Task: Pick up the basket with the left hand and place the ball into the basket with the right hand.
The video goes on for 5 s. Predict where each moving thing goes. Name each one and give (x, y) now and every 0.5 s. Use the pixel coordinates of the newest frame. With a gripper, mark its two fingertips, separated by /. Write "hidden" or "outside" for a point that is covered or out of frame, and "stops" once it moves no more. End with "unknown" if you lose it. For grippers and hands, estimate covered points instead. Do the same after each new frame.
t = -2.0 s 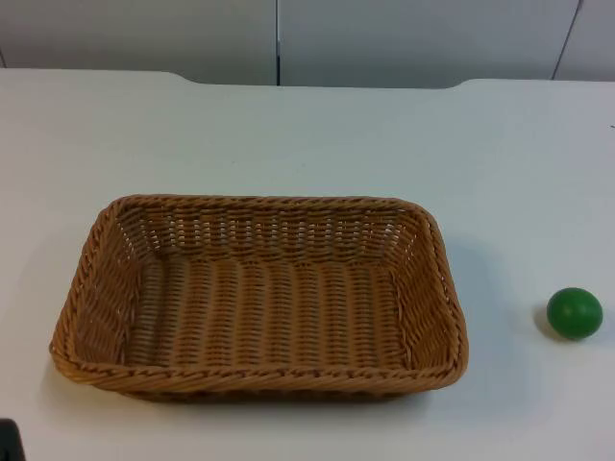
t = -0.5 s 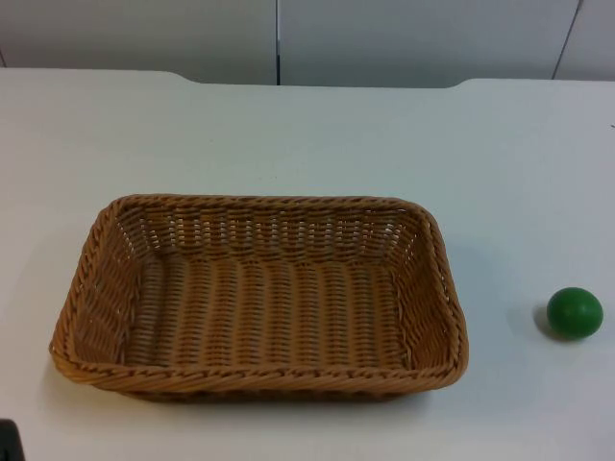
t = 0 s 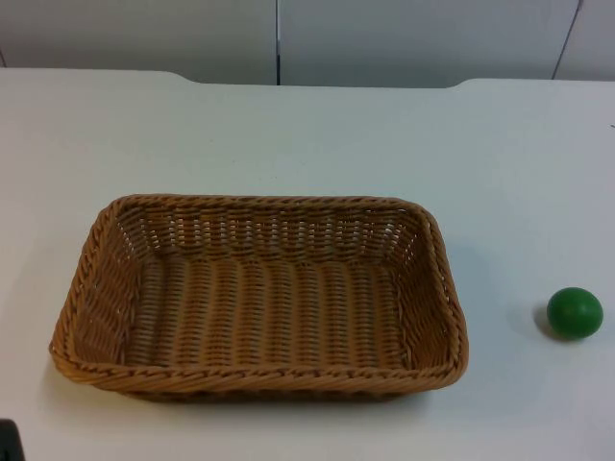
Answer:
brown wicker basket: (260, 297) (260, 297) (260, 297) (260, 297) (260, 297) (254, 297) (248, 276) (257, 245) (271, 190) stops
left gripper: outside (17, 238)/(55, 236) (32, 275)/(108, 265) (60, 257)/(131, 247) (73, 289)/(122, 282) (78, 277)/(111, 274) (82, 237)/(104, 239) (85, 206)/(108, 205) (88, 173)/(111, 166) stops

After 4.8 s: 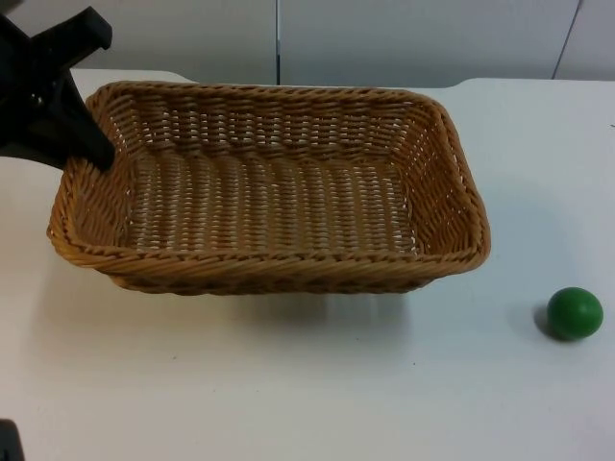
brown wicker basket: (267, 188) (267, 189) (267, 189) (266, 188) (262, 183) (257, 174) (250, 166) (240, 153) (233, 144) stops
left gripper: (85, 174)/(108, 168) (85, 174)/(108, 168) (85, 174)/(108, 167) (85, 173)/(108, 167) (83, 169)/(106, 162) (81, 163)/(103, 156) (78, 156)/(99, 149) (72, 145)/(93, 139) (68, 137)/(88, 131) stops
right gripper: outside outside outside outside outside outside outside outside (586, 238)/(613, 240) (557, 273)/(608, 274) (528, 307)/(603, 309)

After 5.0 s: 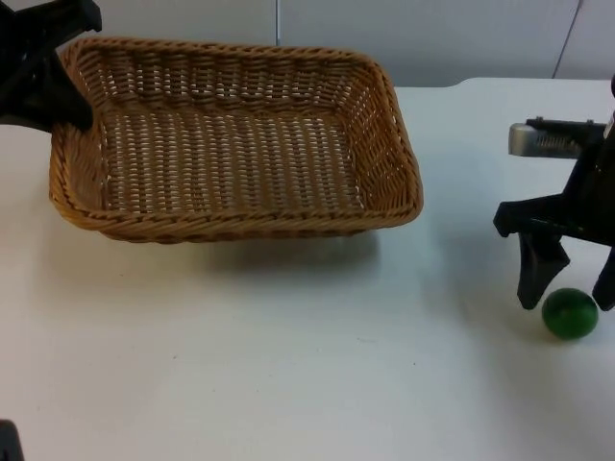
brown wicker basket: (233, 141) (233, 141) (233, 141) (233, 141) (233, 141) (233, 141) (233, 141) (233, 141) (232, 140) (224, 131) (222, 131)
green ball: (570, 314) (576, 313) (583, 314) (574, 314) (575, 315) (564, 273) (510, 173) (398, 0) (328, 129) (330, 135) (331, 160)
right gripper: (528, 307)/(603, 309) (539, 313)/(611, 313) (547, 325)/(613, 323) (545, 342)/(613, 337) (547, 341)/(607, 337) (536, 296)/(592, 293) (480, 190)/(532, 192) (362, 9)/(409, 23) (299, 145)/(346, 153) (300, 152)/(346, 158) outside

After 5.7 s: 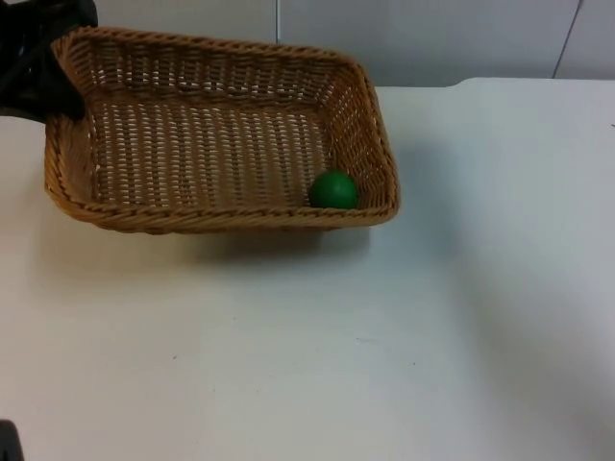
brown wicker basket: (218, 133) (218, 132) (224, 129) (257, 179) (289, 230) (291, 245) (291, 251) stops
green ball: (332, 194) (332, 193) (338, 185) (372, 233) (406, 280) (404, 283) (401, 269) (397, 248) (395, 240) stops
left gripper: (61, 126)/(80, 118) (61, 125)/(80, 117) (65, 126)/(85, 118) (96, 170)/(116, 163) (126, 214)/(147, 208) (120, 227)/(163, 205) (114, 210)/(162, 183) (107, 152)/(138, 138) outside outside outside

